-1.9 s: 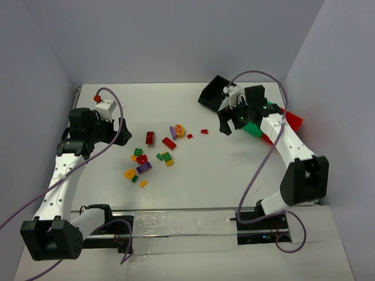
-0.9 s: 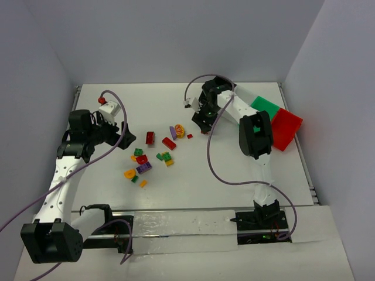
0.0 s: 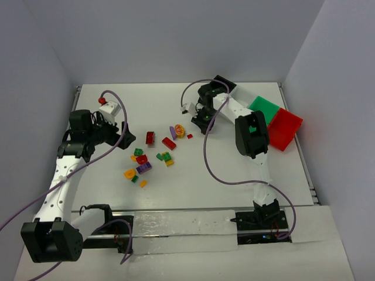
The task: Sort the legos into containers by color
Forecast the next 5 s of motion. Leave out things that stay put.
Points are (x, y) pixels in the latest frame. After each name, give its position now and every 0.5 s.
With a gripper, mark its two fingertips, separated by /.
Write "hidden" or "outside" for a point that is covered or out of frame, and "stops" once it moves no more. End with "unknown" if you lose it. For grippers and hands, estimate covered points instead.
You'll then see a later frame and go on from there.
robot's left gripper: (119, 129)/(135, 137) (119, 126)/(135, 131) (117, 120)/(135, 124) (112, 118)/(131, 121) (117, 122)/(135, 127) (124, 125)/(140, 134) (126, 126)/(141, 136) (125, 126)/(140, 135) stops
robot's right gripper: (204, 134)/(205, 132) (219, 123)/(221, 121) (279, 123)/(282, 122) (275, 127)/(289, 126) (223, 115)/(234, 108) (197, 139)/(201, 130) (188, 137)/(192, 127) (188, 139)/(195, 133) (187, 137)/(195, 133) (189, 136)/(193, 134) (217, 123)/(221, 121)

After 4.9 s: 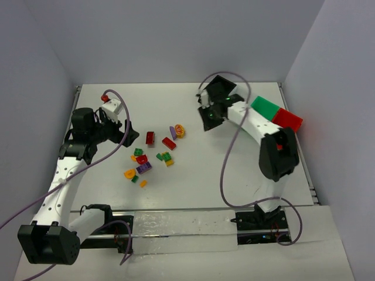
long red brick: (169, 143) (169, 143) (169, 143) (169, 143) (169, 143) (170, 143) (177, 139) (215, 130) hidden hidden hidden
robot's left gripper: (123, 125)/(139, 133) (126, 124)/(142, 133) (126, 124)/(142, 132) (125, 123)/(141, 132) (121, 123)/(138, 130) (121, 123)/(138, 129) (121, 122)/(138, 129) (122, 122)/(138, 127) (124, 122)/(142, 126) (127, 123)/(146, 125) (139, 131)/(154, 133)
robot's right gripper: (206, 130)/(210, 128) (277, 124)/(282, 123) (276, 127)/(287, 126) (205, 123)/(217, 117) (168, 145)/(177, 136) (163, 146)/(171, 137) (169, 146)/(172, 142) (219, 115)/(225, 112) (281, 127)/(288, 128) (275, 130)/(289, 131) (269, 118)/(288, 120)

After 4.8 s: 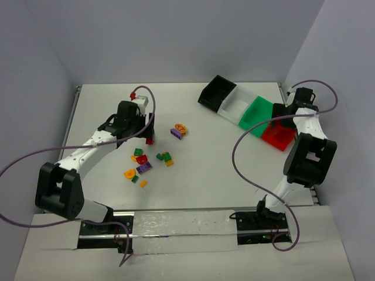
red curved brick: (150, 138) (150, 138) (150, 138) (152, 137) (159, 136) (164, 135) (164, 137) (163, 135) (160, 127) (160, 120) (162, 119)
flat green plate: hidden hidden hidden hidden hidden (170, 133) (171, 136) (181, 133) (204, 125) (227, 117) hidden
robot's left gripper: (137, 129)/(153, 132) (141, 132)/(155, 134) (145, 137)/(155, 138) (149, 138)/(155, 138) (161, 124)/(164, 128) (166, 136)/(166, 140) (167, 137)/(167, 142) (167, 137)/(167, 141) (159, 130)/(160, 134) (161, 118)/(164, 121) (161, 117)/(165, 120)
robot's right gripper: (273, 127)/(292, 129) (253, 112)/(272, 111) (237, 114)/(255, 112) (227, 115)/(244, 111) (196, 122)/(203, 116) (180, 132)/(181, 121) (171, 137)/(171, 128) (170, 137)/(170, 133) (175, 145)/(175, 141) (233, 114)/(239, 112) (253, 113)/(260, 111)

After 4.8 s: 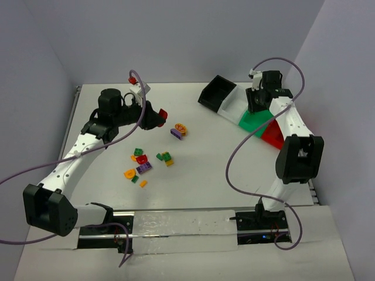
red curved brick: (162, 118) (163, 120) (168, 132) (167, 153) (167, 159) (166, 162) hidden hidden hidden hidden hidden
robot's left gripper: (162, 117)/(165, 120) (162, 118)/(166, 121) (170, 131)/(171, 135) (170, 153)/(168, 156) (172, 159)/(169, 162) (172, 160)/(170, 163) (172, 161)/(170, 164) (173, 155)/(167, 165) (143, 125)/(153, 137) (128, 120)/(145, 125) (127, 125)/(144, 132)
robot's right gripper: (249, 110)/(256, 108) (251, 110)/(265, 107) (222, 106)/(232, 96) (189, 152)/(187, 133) (180, 169)/(173, 150) (173, 170)/(168, 156) (171, 166)/(168, 158) (176, 168)/(174, 162) (230, 138)/(233, 133) (283, 128)/(288, 126) (281, 121)/(290, 119)

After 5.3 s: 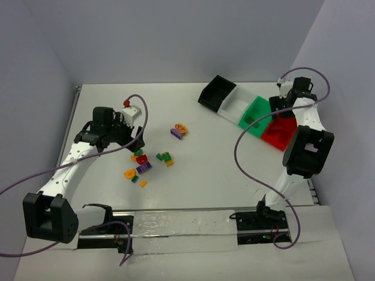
red arch brick: (142, 159) (142, 159) (142, 159) (142, 159) (142, 158) (145, 153) (153, 143) (158, 137) stops
robot's left gripper: (131, 135)/(144, 144) (136, 149)/(141, 154) (135, 156)/(140, 160) (136, 157)/(142, 162) (139, 156)/(142, 158) (142, 150)/(144, 151) (149, 135)/(151, 136) (155, 136)/(157, 137) (156, 136)/(157, 137) (157, 136)/(158, 137) (151, 131)/(163, 142)
robot's right gripper: (272, 119)/(287, 117) (244, 106)/(262, 100) (240, 110)/(257, 104) (238, 111)/(256, 105) (234, 113)/(251, 106) (217, 116)/(232, 107) (188, 122)/(196, 119) (166, 134)/(171, 134) (160, 139)/(165, 139) (159, 141)/(161, 142) (161, 141)/(161, 141)

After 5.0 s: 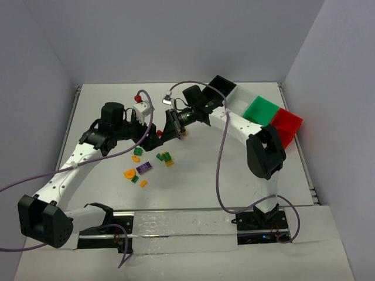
red arch brick: (159, 136) (235, 111) hidden hidden (278, 125) (278, 125) (278, 125) (278, 125) hidden (278, 125) (278, 125)
green and yellow brick stack: (168, 159) (168, 159) (168, 159) (168, 159) (168, 159) (168, 159) (168, 159) (173, 145) (172, 133) (171, 129) hidden
robot's left gripper: (152, 132)/(163, 142) (146, 126)/(160, 137) (146, 125)/(161, 134) (145, 125)/(160, 135) (160, 142)/(171, 153) (163, 151)/(170, 160) (165, 155)/(169, 160) (169, 146)/(173, 150) (169, 131)/(170, 131) (168, 129)/(168, 128) (168, 128)/(168, 126)
robot's right gripper: (160, 141)/(160, 141) (227, 118)/(227, 118) (283, 122)/(284, 123) (280, 127)/(293, 128) (263, 116)/(280, 116) (250, 113)/(266, 113) (249, 113)/(265, 113) (234, 114)/(248, 112) (191, 124)/(201, 109) (174, 137)/(183, 118) (171, 135)/(178, 122)

